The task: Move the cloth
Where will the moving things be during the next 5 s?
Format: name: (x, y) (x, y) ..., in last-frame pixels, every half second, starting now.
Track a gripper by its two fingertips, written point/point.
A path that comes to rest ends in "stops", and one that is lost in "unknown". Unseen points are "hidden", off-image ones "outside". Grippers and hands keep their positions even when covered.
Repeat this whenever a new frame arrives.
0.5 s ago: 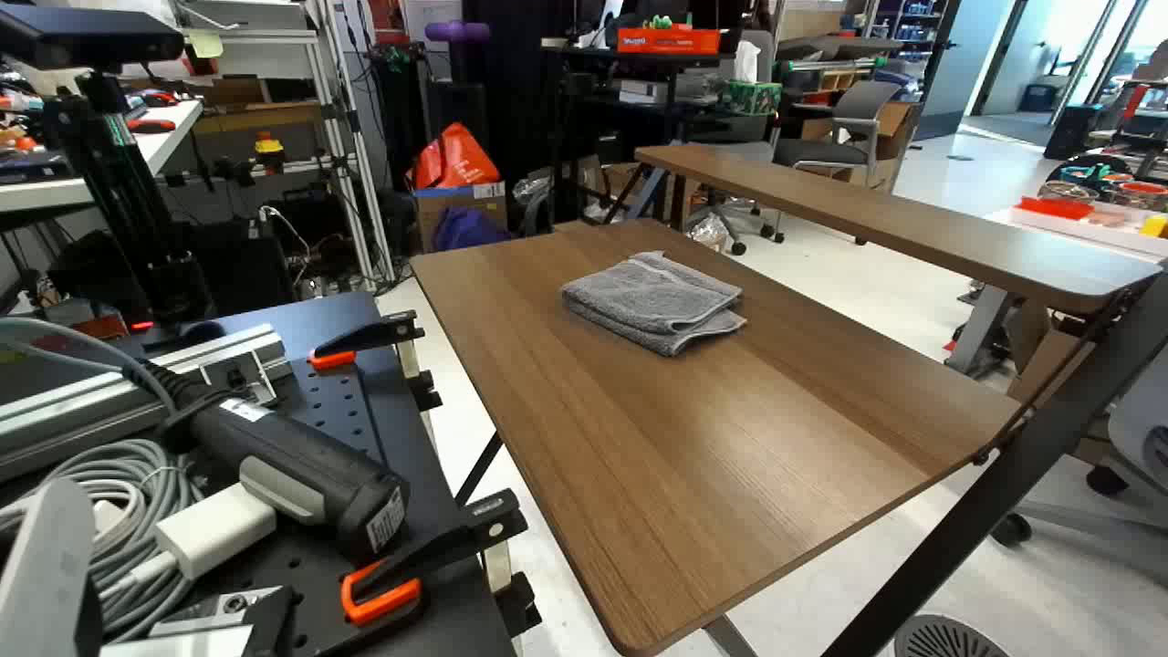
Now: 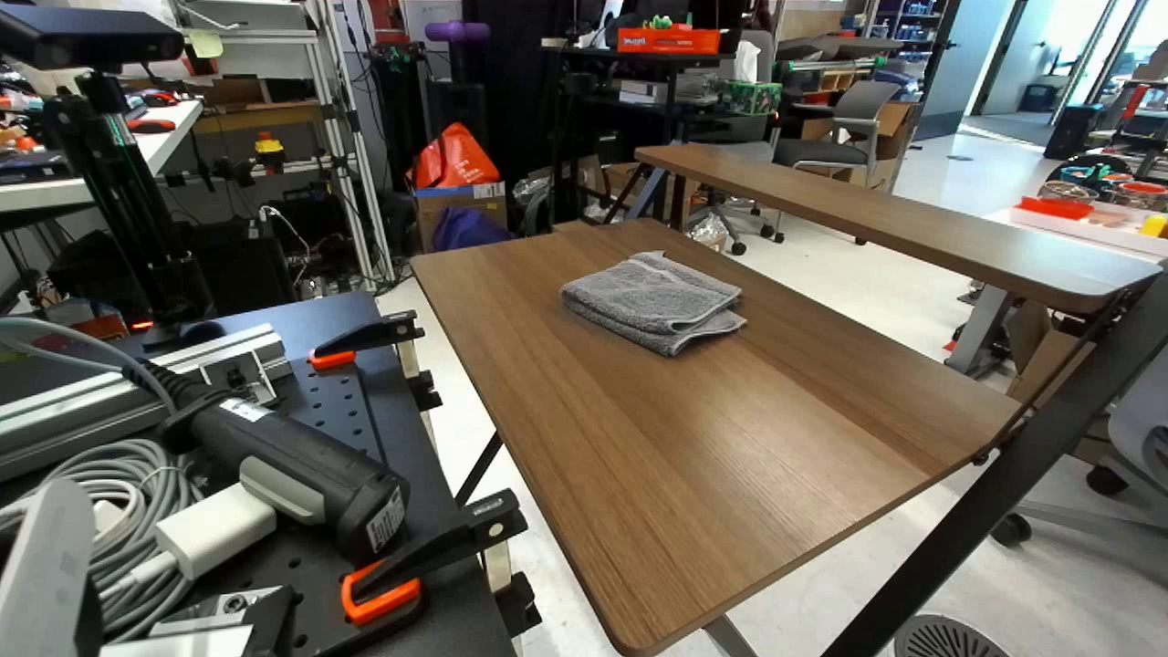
gray folded cloth: (652, 301) (652, 301) (652, 301) (652, 301) (652, 301) (652, 301) (652, 302) (652, 306) (653, 312) (663, 327) (686, 346)
gripper: outside outside (587, 61)/(557, 39) (617, 177)/(583, 146) (625, 241)/(593, 206) (631, 281)/(602, 244) (636, 301)/(609, 264) (647, 312)/(621, 274) (645, 327)/(620, 288) (655, 343)/(631, 303) (676, 363)/(655, 319)

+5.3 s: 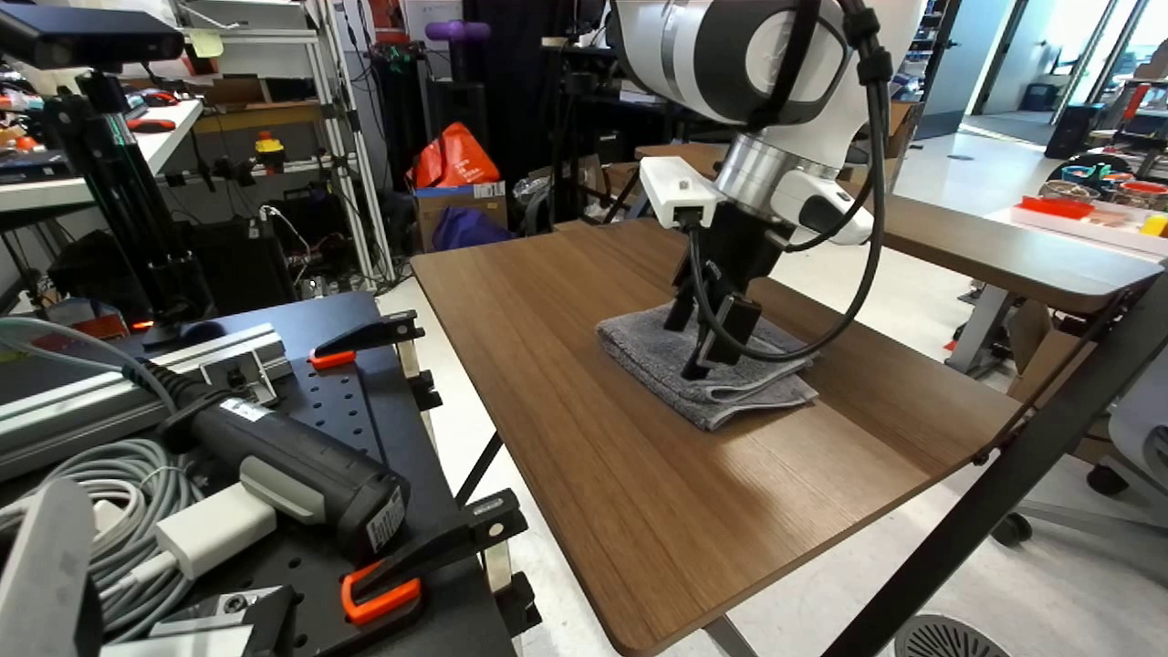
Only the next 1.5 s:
gray folded cloth: (704, 363) (735, 399) (772, 447) (774, 449)
gripper: (690, 380)/(672, 334) (705, 418)/(695, 366) (723, 469)/(725, 405) (749, 379)/(742, 317)

